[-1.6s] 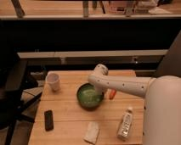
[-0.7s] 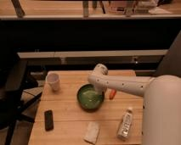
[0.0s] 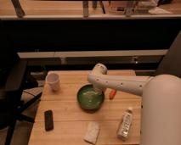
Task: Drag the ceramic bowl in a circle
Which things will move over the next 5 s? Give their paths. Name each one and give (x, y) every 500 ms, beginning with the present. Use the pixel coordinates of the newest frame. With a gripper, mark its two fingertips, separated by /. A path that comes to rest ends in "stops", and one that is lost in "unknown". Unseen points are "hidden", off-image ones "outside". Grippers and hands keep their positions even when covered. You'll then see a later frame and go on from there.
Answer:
green ceramic bowl: (91, 98) (90, 99) (90, 100) (90, 101) (90, 101) (90, 102) stops
robot gripper: (98, 96)/(102, 93) (98, 97)/(102, 94) (97, 98)/(101, 94) (97, 98)/(101, 94) (97, 98)/(101, 95) (96, 98)/(100, 95) (96, 98)/(99, 95) (95, 98)/(99, 94) (95, 97)/(98, 94) stops

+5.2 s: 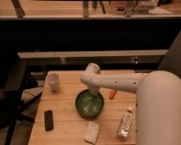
robot gripper: (94, 97)/(97, 93) (94, 97)/(97, 93) (94, 97)/(97, 93) (93, 97)/(96, 93) (93, 97)/(95, 93) (92, 97)/(95, 93) (92, 97)/(94, 93) stops

